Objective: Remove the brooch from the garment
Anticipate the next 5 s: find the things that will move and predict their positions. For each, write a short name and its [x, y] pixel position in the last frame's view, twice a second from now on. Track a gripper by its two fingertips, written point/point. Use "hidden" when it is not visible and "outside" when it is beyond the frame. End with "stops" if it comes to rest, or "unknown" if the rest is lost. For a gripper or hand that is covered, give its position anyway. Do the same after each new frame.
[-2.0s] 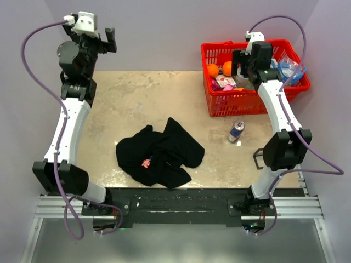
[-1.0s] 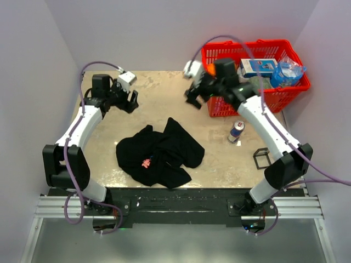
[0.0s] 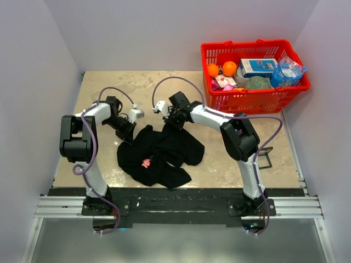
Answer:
black garment: [160, 153] [157, 133] [155, 109] [172, 122] [177, 129] [165, 113] [133, 71] [131, 53] [130, 57] [135, 72] [155, 109]
pink leaf brooch: [146, 163] [138, 146] [129, 125] [156, 138] [173, 144] [159, 128] [121, 86] hidden hidden [112, 104] [138, 124]
robot's left gripper: [133, 143]/[133, 143] [111, 64]/[111, 64] [83, 49]/[83, 50] [99, 72]/[111, 80] [146, 103]/[153, 108] [161, 111]/[161, 111] [88, 39]/[88, 39] [57, 29]/[57, 29] outside outside [88, 79]/[88, 79]
robot's right gripper: [173, 127]/[173, 127] [175, 65]/[175, 65] [187, 46]/[187, 46] [198, 75]/[199, 75] [201, 80]/[201, 80] [199, 79]/[199, 79] [190, 47]/[190, 47] [191, 22]/[191, 22] outside outside [192, 48]/[192, 48]

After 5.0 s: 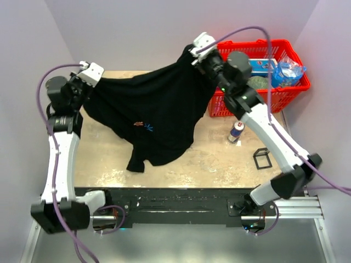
black garment: [155, 108] [158, 129] [156, 131] [156, 131] [154, 126] [139, 95] [133, 74] [125, 65] [126, 76] [144, 107] [155, 139]
pink leaf brooch: [138, 124] hidden hidden hidden hidden [139, 114] [136, 97] [134, 102] [134, 126] [148, 145] [156, 152]
robot's left gripper: [86, 77]/[86, 77] [110, 120]/[113, 122] [107, 126]/[118, 131] [117, 126]/[123, 127] [123, 123]/[123, 123] [63, 67]/[63, 67] [41, 39]/[41, 39] outside outside [21, 49]/[21, 49] [91, 103]/[91, 103]
robot's right gripper: [194, 46]/[194, 46] [195, 82]/[195, 82] [196, 96]/[196, 95] [196, 95]/[196, 95] [194, 95]/[194, 95] [209, 48]/[209, 48] [212, 20]/[212, 20] outside outside [216, 14]/[216, 14] [174, 75]/[174, 75]

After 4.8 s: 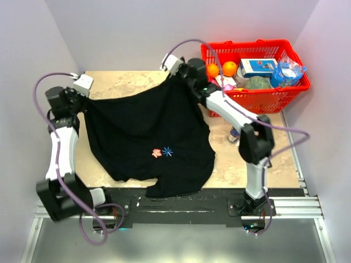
black garment: [154, 138] [157, 140] [159, 134] [159, 134] [159, 134] [159, 133] [155, 133] [154, 133] [154, 134] [151, 132] [147, 130]
pink leaf brooch: [157, 153] [155, 150] [155, 141] [155, 141] [155, 141] [155, 141] [152, 140] [152, 140] [152, 140] [147, 138] [141, 137]
robot's left gripper: [84, 96]/[84, 96] [93, 94]/[93, 94] [82, 80]/[94, 84] [94, 120]/[105, 125] [108, 158]/[118, 162] [114, 160]/[114, 160] [87, 155]/[87, 155] [68, 139]/[72, 148] [102, 131]/[103, 131] [99, 124]/[100, 124] [94, 119]/[98, 119]
robot's right gripper: [178, 66]/[178, 66] [175, 75]/[175, 74] [173, 68]/[180, 60] [176, 80]/[185, 67] [185, 124]/[191, 110] [190, 136]/[193, 124] [191, 133]/[194, 123] [190, 130]/[193, 122] [177, 106]/[183, 96] [176, 98]/[185, 90] [183, 88]/[193, 82]

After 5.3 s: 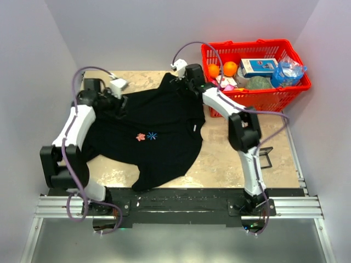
pink leaf brooch: [141, 137] [141, 137] [141, 137] [140, 136] [138, 133] [137, 131] [138, 130] [139, 129] hidden hidden [139, 130]
robot's left gripper: [119, 108]/[127, 113] [138, 128]/[142, 131] [140, 136]/[146, 141] [139, 133]/[144, 137] [140, 128]/[143, 130] [140, 126]/[140, 126] [140, 130]/[140, 130] [140, 126]/[140, 126] [139, 127]/[139, 127] stops
robot's right gripper: [178, 90]/[191, 81] [182, 117]/[193, 107] [182, 120]/[193, 110] [183, 118]/[194, 107] [180, 120]/[190, 109] [178, 122]/[188, 111] [166, 126]/[175, 114] [150, 131]/[159, 119] [136, 139]/[145, 126] [141, 133]/[147, 123] [143, 128]/[143, 128]

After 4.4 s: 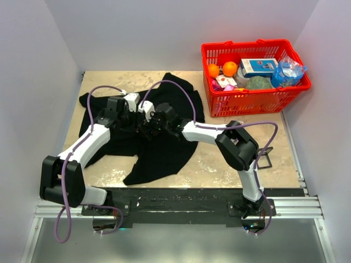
robot's right gripper: [140, 134]/[147, 123] [142, 129]/[143, 128] [143, 130]/[143, 130] [143, 137]/[144, 136] [140, 141]/[146, 133] [141, 134]/[147, 127] [136, 132]/[142, 124] [135, 133]/[142, 125] [140, 130]/[141, 129] [146, 126]/[151, 121] [141, 130]/[147, 123]

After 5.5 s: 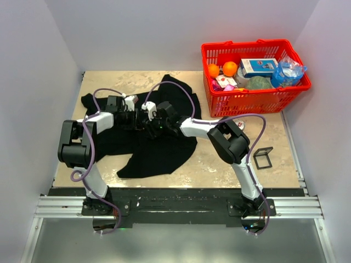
pink leaf brooch: [140, 129] hidden hidden [148, 129] [148, 130] [151, 131] hidden hidden [153, 122] [147, 113] [148, 109]
robot's left gripper: [140, 128]/[143, 128] [144, 130]/[147, 130] [149, 130]/[149, 130] [147, 116]/[148, 116] [148, 126]/[150, 126] [152, 130]/[154, 131] [155, 132]/[157, 133] [156, 131]/[157, 131] [156, 118]/[156, 118] [151, 111]/[151, 111] [149, 106]/[149, 106]
robot's right gripper: [144, 135]/[148, 131] [149, 135]/[149, 135] [152, 134]/[152, 134] [154, 131]/[159, 124] [151, 133]/[157, 126] [157, 134]/[157, 134] [157, 133]/[157, 132] [159, 134]/[159, 134] [160, 135]/[164, 126] [148, 125]/[158, 114] [148, 123]/[159, 114]

